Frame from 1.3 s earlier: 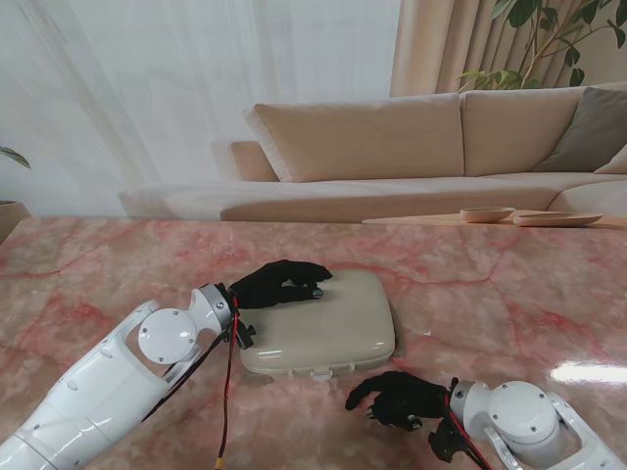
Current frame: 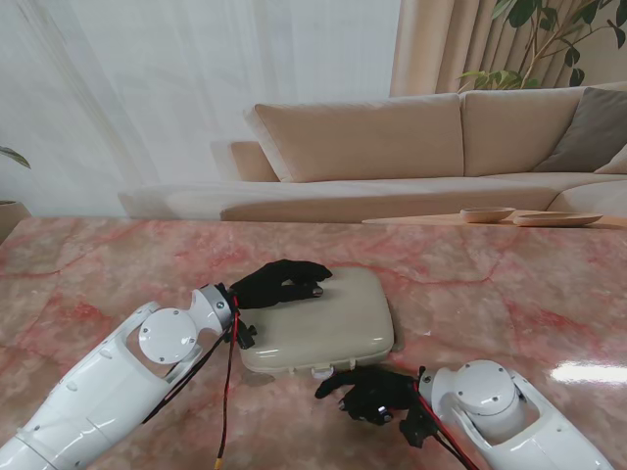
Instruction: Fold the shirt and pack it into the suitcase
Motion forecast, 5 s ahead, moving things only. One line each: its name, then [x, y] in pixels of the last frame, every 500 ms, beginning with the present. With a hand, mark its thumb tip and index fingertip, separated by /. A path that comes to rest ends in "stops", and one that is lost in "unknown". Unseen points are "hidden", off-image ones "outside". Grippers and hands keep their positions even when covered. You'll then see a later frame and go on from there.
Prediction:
right robot hand: [341, 405]/[316, 396] [350, 397]/[325, 381] [349, 395]/[323, 381] [348, 397]/[323, 383] [348, 399]/[323, 384] [347, 396]/[320, 379] [345, 396]/[319, 376] [344, 398]/[318, 383] [340, 397]/[315, 380] [337, 394]/[314, 379] [349, 368]/[329, 348]

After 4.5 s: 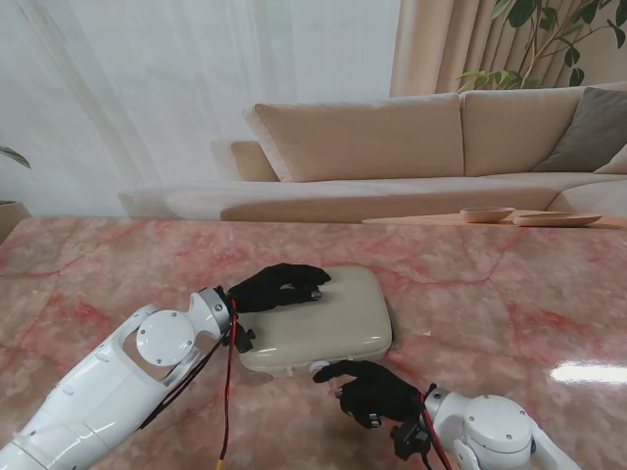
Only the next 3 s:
left robot hand: [318, 295]/[330, 278] [313, 292]/[323, 275] [295, 284]/[300, 267] [254, 277]/[254, 259] [226, 275]/[222, 258] [220, 280]/[216, 263] [221, 285]/[217, 268]
right robot hand: [337, 394]/[313, 379] [350, 367]/[330, 346] [368, 329]/[355, 304] [386, 291]/[379, 269] [393, 282]/[392, 261] [395, 283]/[398, 264] [395, 286]/[399, 266]

